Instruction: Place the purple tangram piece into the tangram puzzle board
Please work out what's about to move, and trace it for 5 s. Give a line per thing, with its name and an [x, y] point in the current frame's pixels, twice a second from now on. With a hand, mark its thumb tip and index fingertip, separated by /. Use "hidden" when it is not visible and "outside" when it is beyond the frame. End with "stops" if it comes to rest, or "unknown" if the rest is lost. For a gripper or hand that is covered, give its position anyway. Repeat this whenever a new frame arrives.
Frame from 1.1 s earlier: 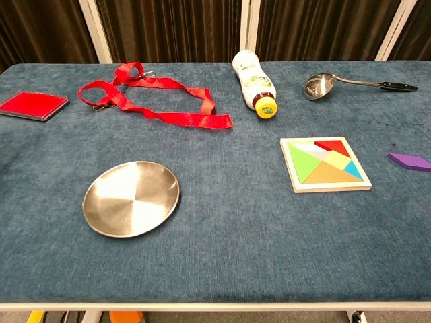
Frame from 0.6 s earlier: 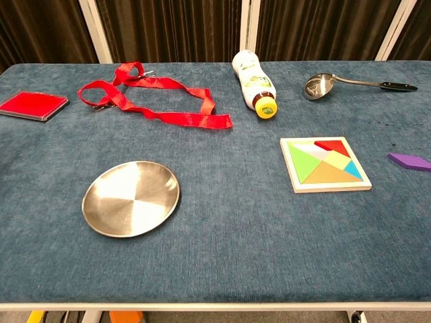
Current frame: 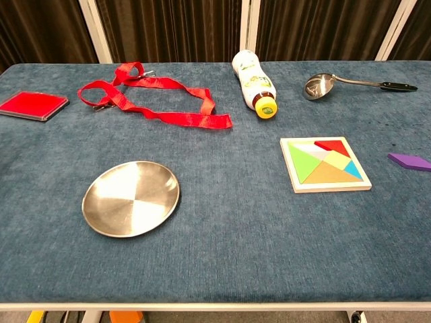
purple tangram piece: [413, 162] [413, 162] [413, 162] [413, 163] [416, 165] [415, 153] [395, 134] [355, 129] [325, 137] [315, 142] [312, 143]
robot hand: outside [428, 158]/[412, 122] [422, 175]/[395, 144] [421, 176]/[401, 153] [420, 175]/[407, 159] [418, 162]/[406, 146] [401, 142]/[387, 127] [364, 138]/[348, 123] [333, 145]/[319, 130] [320, 149]/[310, 135] [317, 151]/[306, 136]

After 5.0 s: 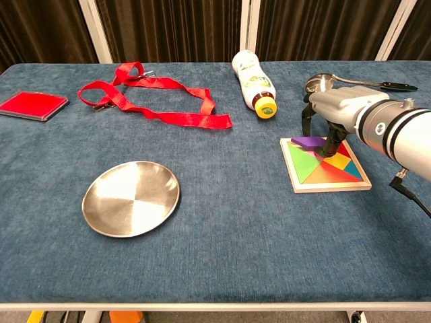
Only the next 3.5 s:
robot hand: [317, 151]/[306, 136] [317, 152]/[306, 137] [316, 151]/[306, 136] [319, 146]/[306, 123] [328, 137]/[309, 94] [328, 142]/[308, 97] [333, 132]/[314, 84] outside

